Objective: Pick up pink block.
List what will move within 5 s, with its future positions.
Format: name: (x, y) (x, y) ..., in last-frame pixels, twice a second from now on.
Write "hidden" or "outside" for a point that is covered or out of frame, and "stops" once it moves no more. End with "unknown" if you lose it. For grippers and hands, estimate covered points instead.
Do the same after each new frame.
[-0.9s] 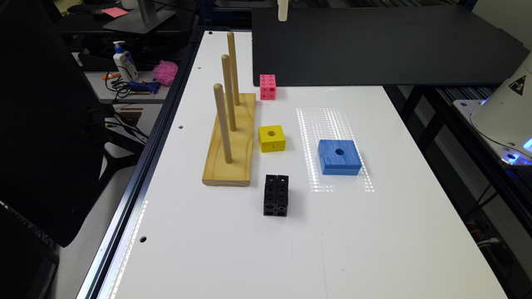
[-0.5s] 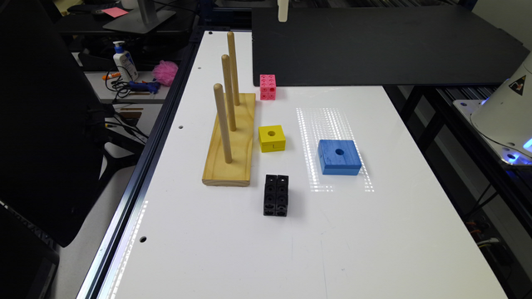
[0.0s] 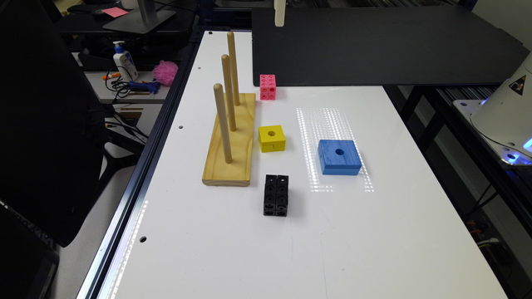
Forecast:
gripper: (279, 21) (277, 23) (278, 48) (275, 53) (274, 67) (275, 76) (272, 82) (271, 83) (270, 91) stops

